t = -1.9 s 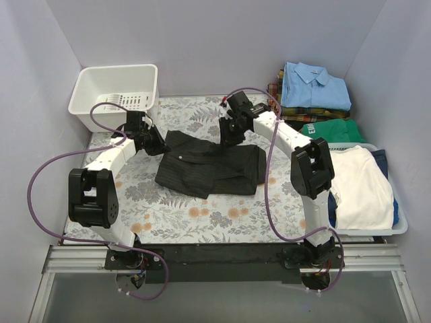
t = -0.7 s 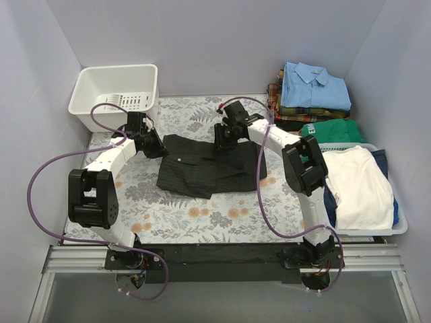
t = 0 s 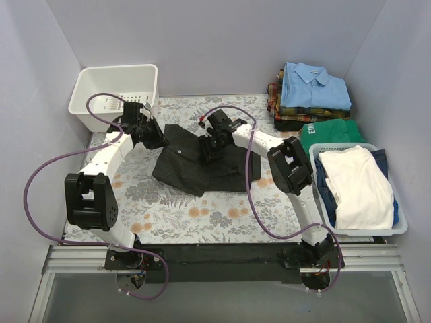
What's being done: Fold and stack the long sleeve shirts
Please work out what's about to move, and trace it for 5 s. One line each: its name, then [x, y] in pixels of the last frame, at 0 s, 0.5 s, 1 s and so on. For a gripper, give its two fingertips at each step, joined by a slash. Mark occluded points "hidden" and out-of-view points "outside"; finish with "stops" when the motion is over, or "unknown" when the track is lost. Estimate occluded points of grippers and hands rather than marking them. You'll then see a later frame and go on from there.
dark pinstriped shirt: [203, 162] [199, 162] [198, 162] [198, 162] [200, 160] [201, 159] [208, 158] [216, 159] [221, 164] stops
robot's left gripper: [169, 144]/[169, 144] [170, 139]/[170, 138] [169, 138]/[169, 138] [168, 138]/[168, 138] [165, 139]/[165, 139] [176, 133]/[177, 132] [199, 134]/[199, 134] [219, 139]/[221, 139] [235, 155]/[238, 155] [237, 155]/[250, 158] [201, 140]/[214, 139]
robot's right gripper: [201, 165]/[208, 163] [190, 167]/[196, 165] [203, 152]/[211, 150] [240, 159]/[248, 159] [244, 168]/[249, 168] [241, 167]/[244, 167] [237, 164]/[240, 164] [234, 163]/[238, 163] [262, 158]/[266, 159] [255, 152]/[264, 154] [240, 154]/[250, 157]

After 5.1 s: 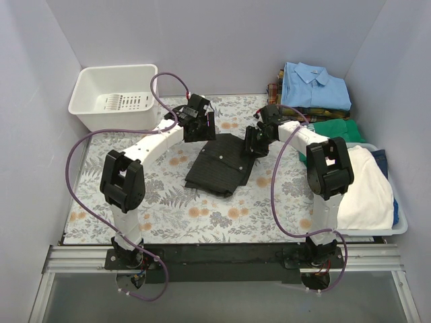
robot's left gripper: [199, 140]/[212, 139] [199, 139]/[213, 137] [210, 140]/[221, 140] [229, 151]/[239, 153] [227, 155]/[237, 156] [215, 154]/[226, 154] [216, 181]/[227, 182] [207, 179]/[217, 180] [195, 165]/[205, 164] [192, 155]/[203, 154] [187, 158]/[198, 157]
robot's right gripper: [240, 154]/[250, 157] [246, 154]/[246, 154] [252, 164]/[252, 164] [251, 166]/[260, 169] [258, 149]/[267, 151] [241, 132]/[247, 132] [237, 149]/[239, 149] [246, 163]/[246, 163] [237, 173]/[239, 174] [240, 163]/[254, 165] [237, 170]/[251, 172]

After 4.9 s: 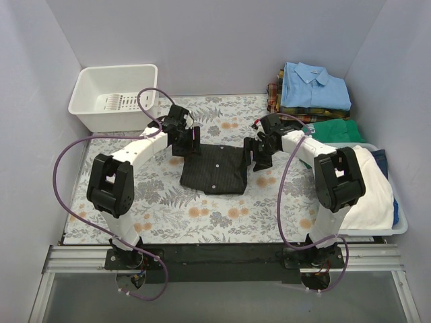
dark pinstriped shirt: [215, 169] [214, 169] [215, 169] [233, 161] [261, 129] [251, 128] [225, 151] [220, 158] [220, 162] [211, 171] [206, 176]
robot's left gripper: [188, 156]/[200, 155] [185, 160]/[197, 159] [185, 173]/[195, 172] [178, 142]/[190, 140] [174, 128]/[186, 123] [162, 127]/[173, 120] [138, 135]/[148, 126] [177, 127]/[188, 122] [207, 148]/[217, 146] [201, 174]/[209, 173] [199, 137]/[211, 135]
robot's right gripper: [239, 168]/[253, 170] [232, 170]/[245, 173] [236, 174]/[236, 174] [256, 168]/[256, 168] [283, 124]/[283, 124] [246, 140]/[246, 140] [212, 185]/[216, 171] [210, 184]/[224, 169] [238, 171]/[255, 167] [229, 175]/[243, 172] [226, 179]/[237, 175]

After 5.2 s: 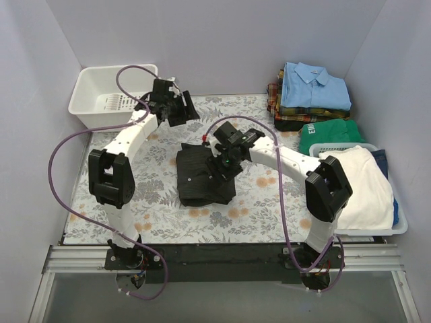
dark pinstriped shirt: [205, 176] [205, 179] [218, 192] [224, 195] [224, 195] [220, 188] [206, 165] [206, 165] [205, 165] [205, 171] [206, 173]
robot's left gripper: [187, 122]/[198, 117] [178, 119]/[189, 114] [185, 131]/[196, 127] [213, 159]/[222, 159] [225, 176]/[232, 176] [211, 166]/[221, 166] [192, 144]/[201, 140] [178, 142]/[188, 136] [185, 155]/[194, 150] [186, 177]/[194, 173] [183, 172]/[194, 167]
robot's right gripper: [216, 188]/[226, 181] [192, 200]/[200, 192] [230, 220]/[238, 211] [242, 190]/[258, 183] [253, 182]/[269, 181] [251, 177]/[267, 177] [243, 164]/[258, 163] [225, 165]/[225, 164] [224, 184]/[224, 184] [230, 195]/[230, 195] [236, 188]/[237, 188]

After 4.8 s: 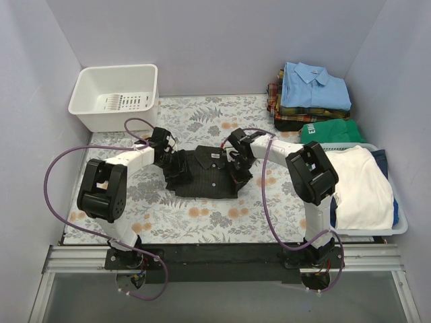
dark pinstriped shirt: [205, 174] [206, 173] [206, 173] [206, 172] [201, 165] [197, 162] [196, 161] [196, 161] [197, 162] [211, 151] [238, 125]
robot's left gripper: [184, 183]/[192, 179] [176, 161]/[188, 155] [179, 169]/[188, 164] [185, 161]/[185, 161] [180, 149]/[180, 149] [179, 148]/[180, 147] [167, 138]/[178, 133] [156, 164]/[164, 156] [163, 171]/[170, 164] [156, 165]/[164, 157] [155, 158]/[164, 150]
robot's right gripper: [233, 193]/[233, 193] [236, 172]/[244, 170] [236, 167]/[243, 166] [234, 169]/[242, 169] [234, 172]/[241, 172] [231, 171]/[244, 171] [220, 169]/[234, 172] [212, 161]/[224, 167] [215, 165]/[219, 167] [228, 160]/[228, 160] [257, 116]/[257, 116]

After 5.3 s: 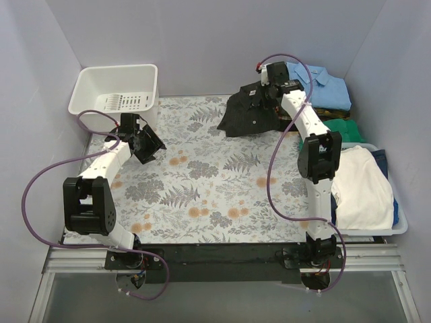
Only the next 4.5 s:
dark pinstriped shirt: [250, 112] [277, 91] [294, 77] [309, 69] [313, 76] stops
robot's left gripper: [156, 158]/[165, 149] [158, 159]/[167, 150] [159, 161]/[168, 153] [160, 160]/[169, 152] [160, 161]/[169, 153] [161, 158]/[172, 149] [154, 149]/[171, 139] [145, 130]/[165, 122] [159, 144]/[180, 141] [162, 151]/[183, 149]
robot's right gripper: [267, 105]/[267, 105] [297, 84]/[297, 84] [324, 54]/[325, 54] [332, 59]/[332, 59] [335, 72]/[350, 76] [322, 70]/[342, 75] [278, 68]/[301, 67] [248, 133]/[268, 126] [254, 157]/[274, 151] [258, 163]/[277, 158]

